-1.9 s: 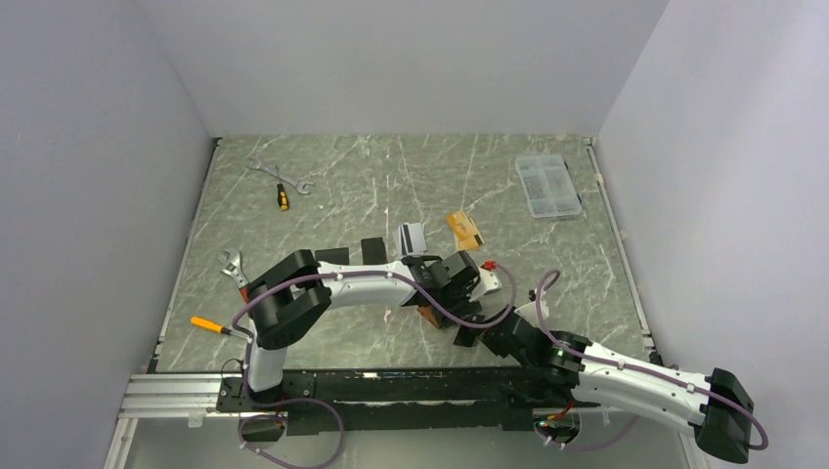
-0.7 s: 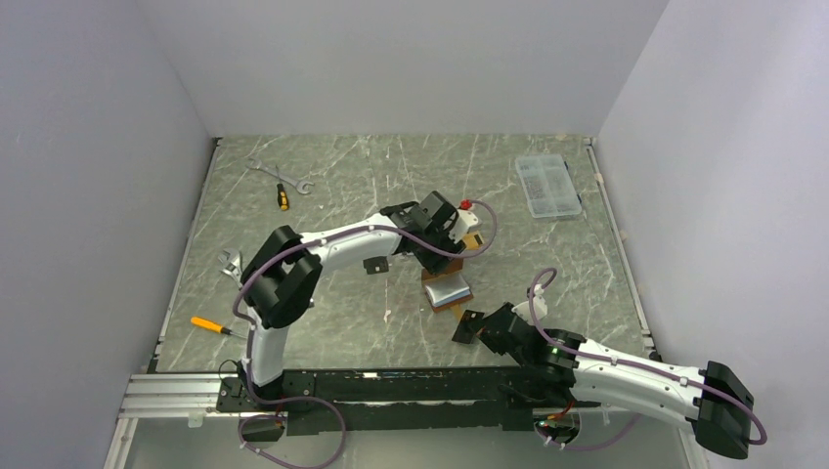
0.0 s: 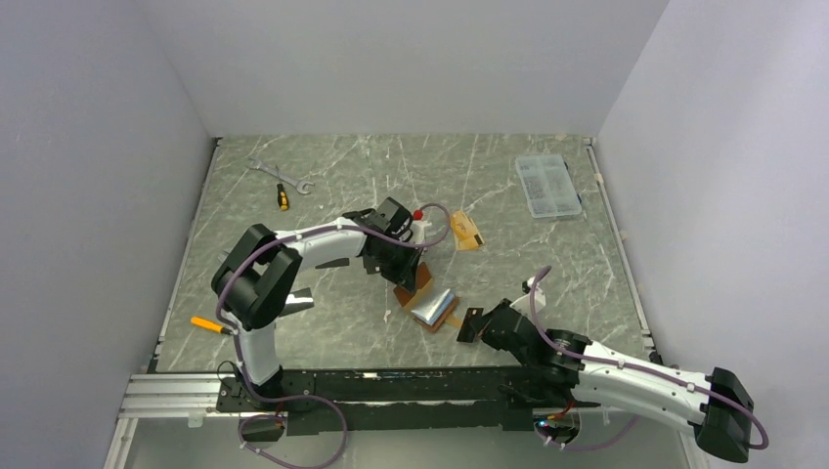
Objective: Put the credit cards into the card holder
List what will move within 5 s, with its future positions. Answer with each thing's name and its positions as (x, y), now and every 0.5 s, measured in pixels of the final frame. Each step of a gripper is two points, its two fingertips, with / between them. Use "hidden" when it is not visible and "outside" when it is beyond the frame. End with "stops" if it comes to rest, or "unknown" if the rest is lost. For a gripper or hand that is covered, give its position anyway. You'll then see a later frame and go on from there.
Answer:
black credit card: (469, 325) (451, 307) (451, 316) (451, 320) (451, 321) (453, 321) (452, 319) (454, 323) (452, 322) (443, 317) (429, 305)
robot's right gripper: (474, 320)/(475, 320) (453, 302)/(453, 302) (453, 310)/(453, 310) (454, 319)/(454, 319) (453, 317)/(453, 317) (455, 316)/(455, 316) (454, 313)/(454, 313) (457, 318)/(457, 318) (454, 317)/(454, 317) (443, 311)/(443, 311) (429, 300)/(429, 300)

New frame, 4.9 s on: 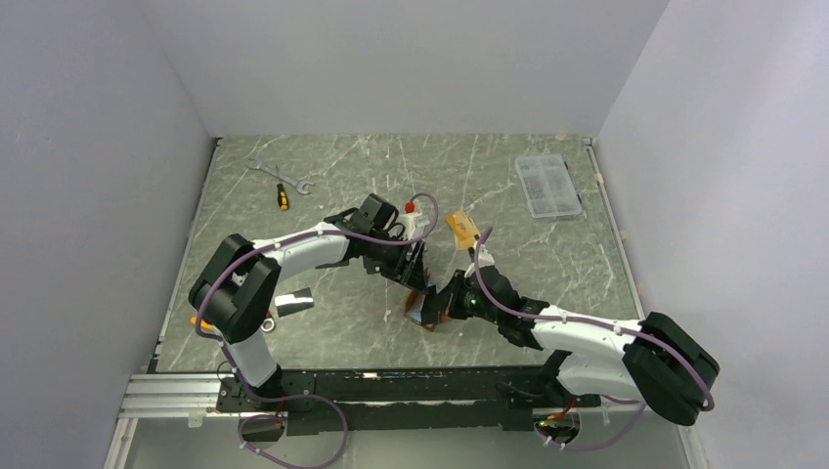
brown card holder with blue sleeves: (426, 303) (422, 301) (413, 298) (408, 296) (408, 296) (409, 298) stops
black credit card: (430, 306) (422, 302) (417, 302) (426, 307) (434, 315) (438, 318) (442, 319) (445, 319) (444, 318) stops
robot's left gripper: (415, 287)/(427, 292) (409, 285)/(422, 289) (395, 285)/(405, 287) (389, 283)/(398, 285) (390, 284)/(398, 285) (390, 284)/(392, 285) (394, 288)/(395, 288) stops
robot's right gripper: (430, 300)/(430, 300) (422, 296)/(422, 296) (416, 298)/(416, 298) (425, 299)/(425, 299) (435, 310)/(435, 310) stops

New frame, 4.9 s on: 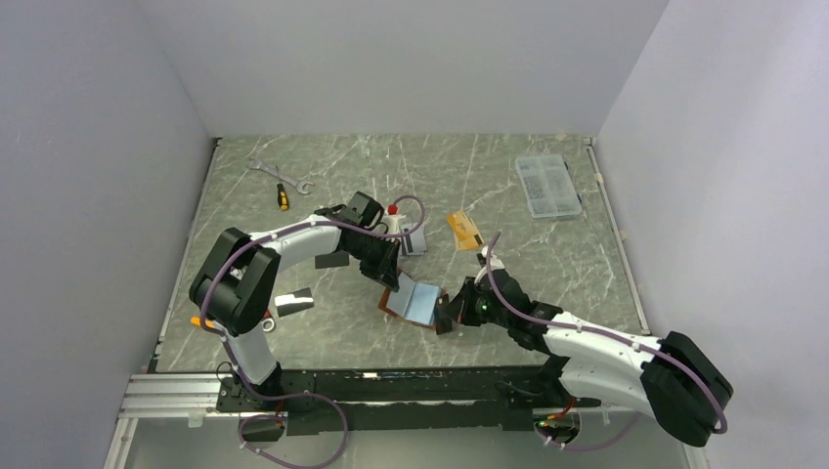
brown card holder with blue sleeves: (413, 302) (414, 302) (411, 301) (407, 298) (408, 297) (406, 296) (393, 300) (380, 304) (384, 307) (390, 306) (391, 306)
black credit card: (443, 315) (425, 297) (416, 306) (413, 307) (411, 308) (410, 309) (402, 313) (394, 316) (397, 311) (402, 304) (403, 304)
robot's left gripper: (397, 288)/(398, 289) (398, 287)/(402, 288) (394, 285)/(401, 286) (385, 278)/(393, 278) (382, 269)/(390, 268) (381, 266)/(387, 267) (374, 273)/(380, 273) (368, 283)/(373, 283) (369, 293)/(373, 299) stops
robot's right gripper: (443, 309)/(444, 309) (425, 293)/(426, 293) (416, 301)/(416, 301) (412, 302)/(412, 302) (409, 304)/(409, 304) (406, 306)/(406, 306) (395, 307)/(395, 307) (391, 312)/(391, 312) (398, 307)/(398, 307) (399, 298)/(400, 298) (405, 293)/(405, 293)

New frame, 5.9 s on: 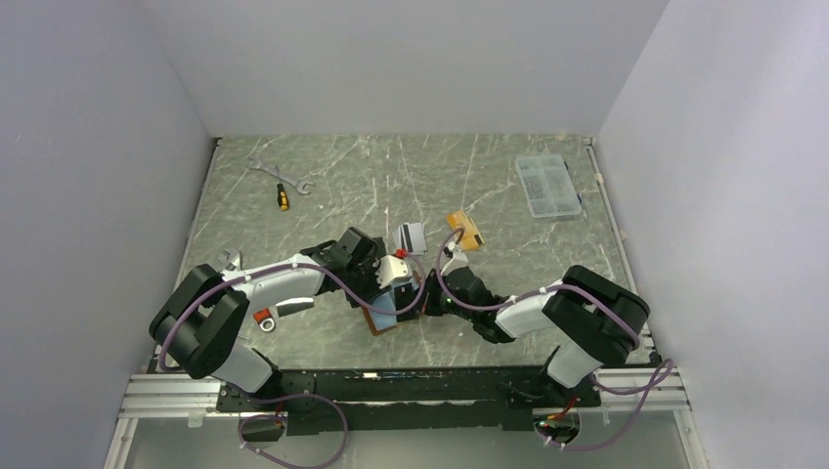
robot's left gripper: (370, 293)/(372, 301) (367, 294)/(369, 302) (369, 313)/(370, 322) (370, 313)/(370, 322) (370, 313)/(370, 321) (370, 314)/(370, 321) (370, 314)/(371, 321) (370, 314)/(371, 320) (372, 313)/(372, 319) (369, 306)/(371, 311) (364, 301)/(366, 305)
robot's right gripper: (406, 298)/(406, 298) (403, 302)/(403, 302) (403, 301)/(403, 301) (401, 295)/(401, 295) (401, 297)/(401, 297) (396, 299)/(396, 299) (400, 302)/(400, 302) (395, 302)/(395, 302) (391, 301)/(401, 303) (391, 305)/(406, 306) (387, 307)/(409, 306)

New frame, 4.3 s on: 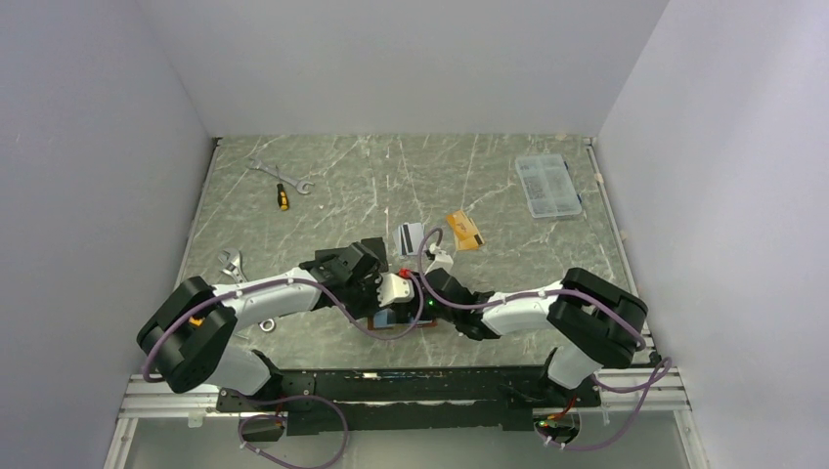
brown card holder with blue sleeves: (400, 310) (408, 308) (408, 308) (410, 309) (413, 312) (417, 314) (420, 316) stops
black credit card: (400, 307) (403, 307) (396, 308) (397, 309) (404, 310) (411, 312) (411, 314) (413, 318) (419, 316) stops
robot's left gripper: (372, 309)/(372, 314) (364, 302)/(366, 307) (369, 298)/(371, 303) (362, 298)/(363, 302) (362, 293)/(363, 297) (367, 305)/(368, 310) (367, 307)/(368, 311) (361, 289)/(362, 294) (369, 293)/(370, 298) (389, 307)/(390, 311) (390, 311)/(391, 317)
robot's right gripper: (392, 305)/(405, 306) (391, 305)/(411, 305) (386, 307)/(409, 305) (384, 313)/(416, 308) (396, 314)/(420, 310) (404, 312)/(424, 310) (402, 310)/(430, 308) (400, 318)/(428, 313) (416, 309)/(438, 309) (421, 310)/(431, 310) (426, 308)/(430, 309)

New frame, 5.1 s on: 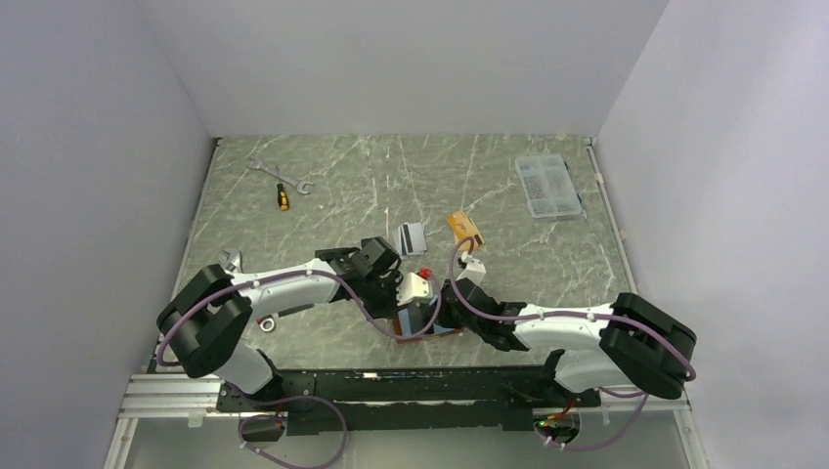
robot's left gripper: (391, 311)/(392, 317) (391, 315)/(392, 320) (391, 315)/(391, 320) (390, 315)/(390, 320) (390, 314)/(390, 320) (390, 314)/(390, 320) (379, 300)/(380, 307) (352, 209)/(368, 243) (349, 202)/(369, 226) (363, 211)/(386, 223) (375, 215)/(399, 231)
robot's right gripper: (428, 309)/(432, 310) (426, 310)/(430, 311) (420, 312)/(421, 313) (422, 309)/(423, 309) (425, 315)/(425, 315) (419, 319)/(420, 319) (421, 292)/(429, 293) (422, 229)/(449, 234) (418, 223)/(445, 231) (412, 221)/(435, 229) (413, 212)/(431, 220)

